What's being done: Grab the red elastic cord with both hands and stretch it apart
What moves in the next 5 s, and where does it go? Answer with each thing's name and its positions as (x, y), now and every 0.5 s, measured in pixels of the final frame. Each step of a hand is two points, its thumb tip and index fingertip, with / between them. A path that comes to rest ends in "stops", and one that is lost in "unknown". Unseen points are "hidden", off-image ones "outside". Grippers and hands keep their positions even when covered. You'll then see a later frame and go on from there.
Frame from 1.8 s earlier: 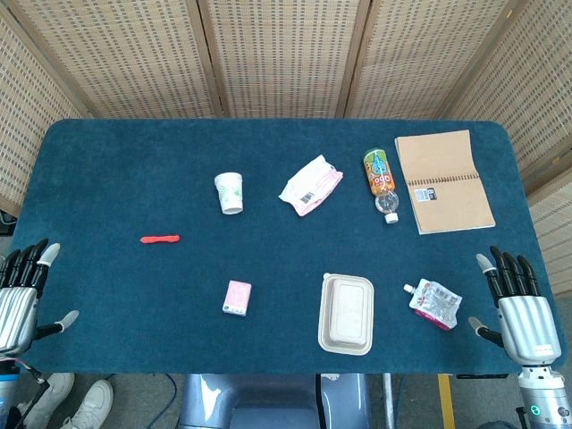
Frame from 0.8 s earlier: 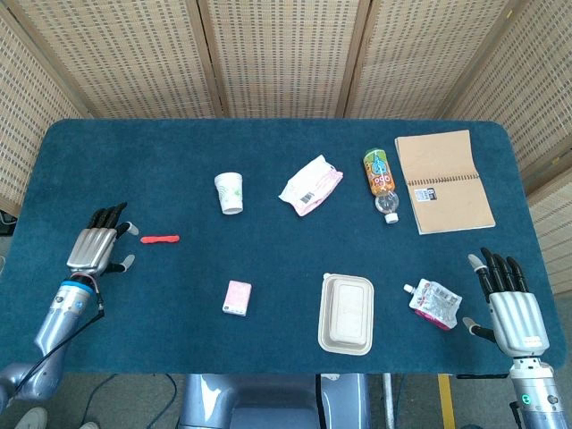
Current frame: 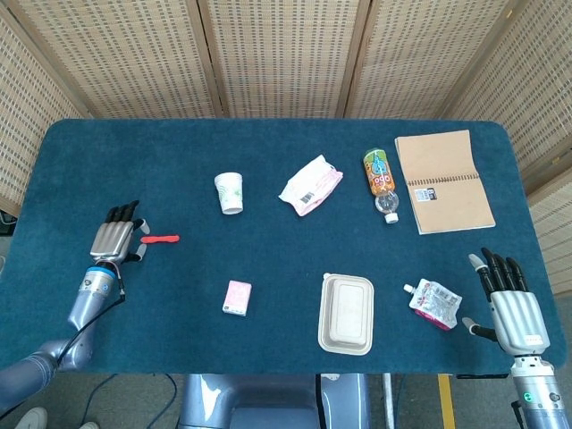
red elastic cord: (160, 239) (160, 239) (161, 239) (168, 237) (209, 236) (279, 242) (317, 250) (329, 255) stops
left robot hand: (144, 245)/(147, 231) (146, 244)/(149, 234) (148, 243)/(150, 236) (155, 241)/(156, 234) (195, 240)/(198, 234) (266, 244)/(270, 237) (303, 253)/(307, 246) (314, 258)/(317, 250) stops
right robot hand: (464, 319)/(470, 256) (464, 319)/(471, 256) (464, 319)/(471, 256) (463, 320)/(470, 256) (456, 315)/(457, 247) (416, 298)/(410, 242) (368, 276)/(362, 240) (344, 270)/(339, 245) (340, 265)/(338, 248) (341, 262)/(338, 251) (341, 261)/(338, 253)

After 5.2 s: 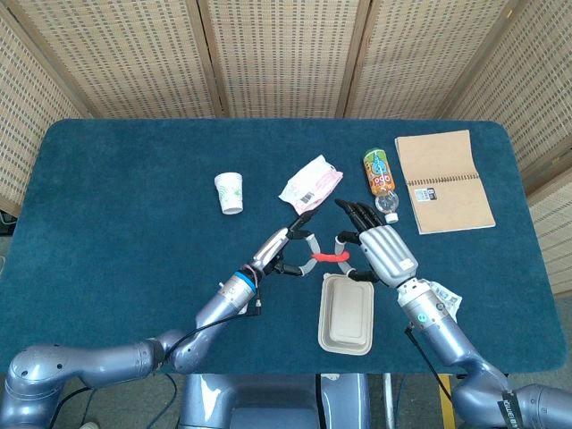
red elastic cord: (331, 257) (328, 245) (312, 228) (282, 220) (255, 220) (262, 222) (286, 245) (334, 280) (454, 324) (504, 342) (503, 320)
left robot hand: (315, 259)/(316, 253) (290, 239)/(291, 233) (228, 211)/(229, 205) (136, 193)/(138, 188) (52, 192)/(53, 186) (2, 189)/(3, 183) outside outside outside outside outside
right robot hand: (341, 261)/(338, 253) (356, 255)/(354, 248) (388, 247)/(386, 240) (422, 247)/(418, 240) (452, 248)/(449, 240) (482, 243)/(478, 235) outside outside outside outside outside

